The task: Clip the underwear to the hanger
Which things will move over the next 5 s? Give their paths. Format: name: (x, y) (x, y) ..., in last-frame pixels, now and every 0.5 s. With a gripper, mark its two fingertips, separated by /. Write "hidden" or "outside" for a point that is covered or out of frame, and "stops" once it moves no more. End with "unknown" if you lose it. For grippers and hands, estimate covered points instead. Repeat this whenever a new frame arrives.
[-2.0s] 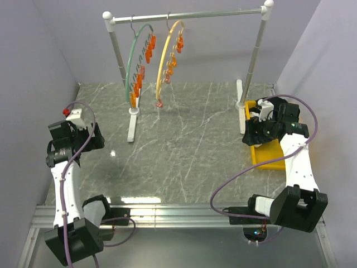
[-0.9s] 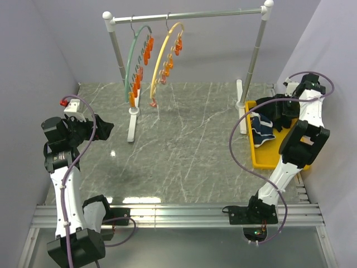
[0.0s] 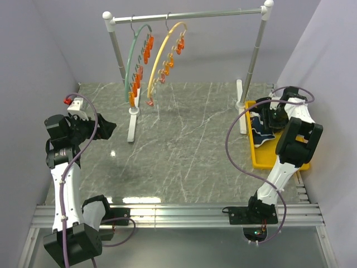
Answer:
navy underwear with white trim: (263, 128) (263, 128) (265, 122) (246, 124) (198, 142) (173, 145) (170, 160) (173, 162) (174, 162) (174, 162) (176, 160)
robot's left gripper: (98, 122)/(115, 124) (98, 121)/(116, 123) (97, 117)/(115, 121) (99, 116)/(117, 120) (100, 115)/(117, 120) (98, 113)/(116, 117) (100, 119)/(117, 126) (129, 150)/(138, 162) (143, 147)/(151, 153) (148, 145)/(154, 149) (153, 146)/(153, 146)
robot's right gripper: (263, 133)/(273, 133) (268, 134)/(268, 134) (279, 111)/(279, 111) (244, 105)/(244, 105) (202, 126)/(202, 126) (168, 121)/(168, 121) (198, 153)/(198, 153) (206, 155)/(215, 155) (204, 152)/(210, 153) (199, 152)/(204, 154) (201, 152)/(201, 152)

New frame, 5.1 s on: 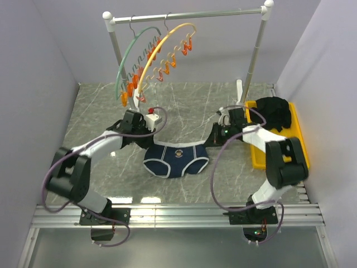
navy underwear with white trim: (176, 159) (183, 150) (188, 161) (186, 162) (185, 159) stops
robot's left gripper: (154, 144)/(154, 144) (153, 139)/(153, 139) (156, 149)/(156, 149) (159, 144)/(160, 145) (155, 141)/(164, 150) (144, 120)/(152, 126) (130, 98)/(142, 102) (123, 92)/(135, 96) (125, 91)/(137, 95) (135, 95)/(144, 100) (141, 97)/(148, 104)
robot's right gripper: (204, 146)/(204, 146) (215, 140)/(215, 140) (221, 149)/(221, 149) (213, 142)/(213, 142) (205, 135)/(212, 134) (192, 113)/(197, 108) (151, 112)/(154, 105) (146, 93)/(150, 89) (143, 97)/(147, 93) (146, 97)/(146, 97) (149, 95)/(149, 95)

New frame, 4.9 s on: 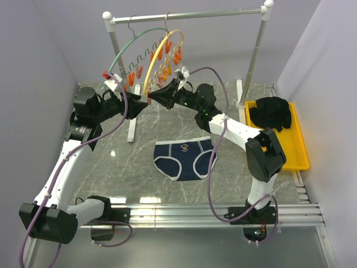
robot's left gripper: (140, 97)/(147, 103) (143, 96)/(152, 108) (147, 97)/(154, 110) (151, 99)/(155, 109) (152, 100)/(155, 106) (153, 100)/(155, 106) (155, 101)/(156, 103) stops
robot's right gripper: (149, 94)/(149, 94) (150, 99)/(150, 99) (150, 102)/(150, 102) (151, 102)/(151, 102) (151, 103)/(151, 103) (152, 103)/(152, 103) (155, 103)/(157, 96) (170, 100)/(173, 93) (173, 137)/(176, 132) (165, 148)/(169, 141) (165, 149)/(168, 143)

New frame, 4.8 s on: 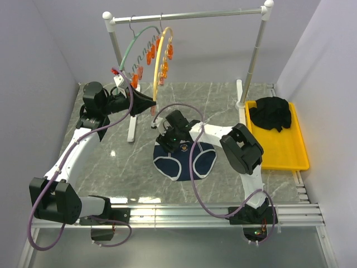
navy underwear with white trim: (185, 159) (177, 151) (169, 143) (163, 137) (162, 134) stops
robot's right gripper: (165, 151)/(169, 143) (166, 146)/(166, 146) (162, 130)/(162, 130) (158, 120)/(158, 120) (157, 117)/(157, 117) (158, 115)/(158, 115) (157, 112)/(157, 112) (157, 113)/(157, 113) (157, 111)/(157, 111) stops

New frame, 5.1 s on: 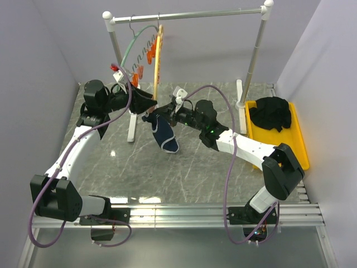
navy underwear with white trim: (163, 132) (161, 127) (160, 128) (159, 126) (158, 126) (158, 126) (158, 125) (165, 125) (178, 126) (184, 126) (184, 126)
yellow clip hanger: (158, 65) (161, 64) (160, 59) (161, 55) (160, 56) (162, 56) (164, 55) (178, 56) (184, 57) (183, 57) (181, 56)
robot's left gripper: (152, 96)/(157, 101) (147, 85)/(155, 94) (140, 81)/(150, 85) (138, 78)/(148, 83) (142, 79)/(149, 85) (152, 71)/(160, 75) (162, 73)/(163, 74) (177, 73)/(179, 74) (183, 75)/(187, 76) (186, 77)/(189, 78) (183, 79)/(188, 80)
robot's right gripper: (155, 109)/(155, 109) (153, 105)/(153, 105) (150, 110)/(154, 103) (167, 99)/(172, 93) (165, 90)/(169, 83) (166, 86)/(171, 80) (181, 80)/(186, 74) (186, 83)/(191, 77) (183, 88)/(188, 80) (178, 86)/(183, 78) (175, 88)/(178, 81)

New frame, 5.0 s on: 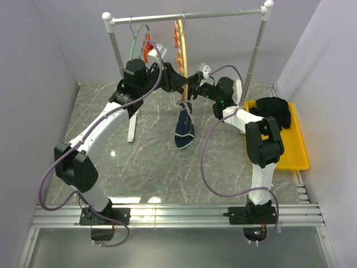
navy underwear with white trim: (185, 126) (176, 127) (169, 127) (176, 126) (184, 125) stops
yellow clip hanger: (181, 56) (170, 57) (167, 57) (178, 55) (188, 53) stops
robot's left gripper: (184, 78)/(188, 80) (161, 75)/(169, 80) (164, 72)/(167, 75) (186, 73)/(188, 74) (184, 71)/(193, 77) (170, 70)/(176, 76) (177, 76)/(181, 85) (183, 74)/(187, 86) (186, 70)/(190, 81) (189, 73)/(192, 81) (191, 74)/(193, 79)
robot's right gripper: (175, 88)/(178, 81) (175, 85)/(178, 79) (175, 84)/(178, 77) (180, 87)/(184, 80) (184, 85)/(188, 78) (185, 86)/(190, 78) (185, 87)/(189, 79) (188, 87)/(191, 80) (190, 85)/(193, 80) (192, 86)/(194, 81) (193, 88)/(196, 83)

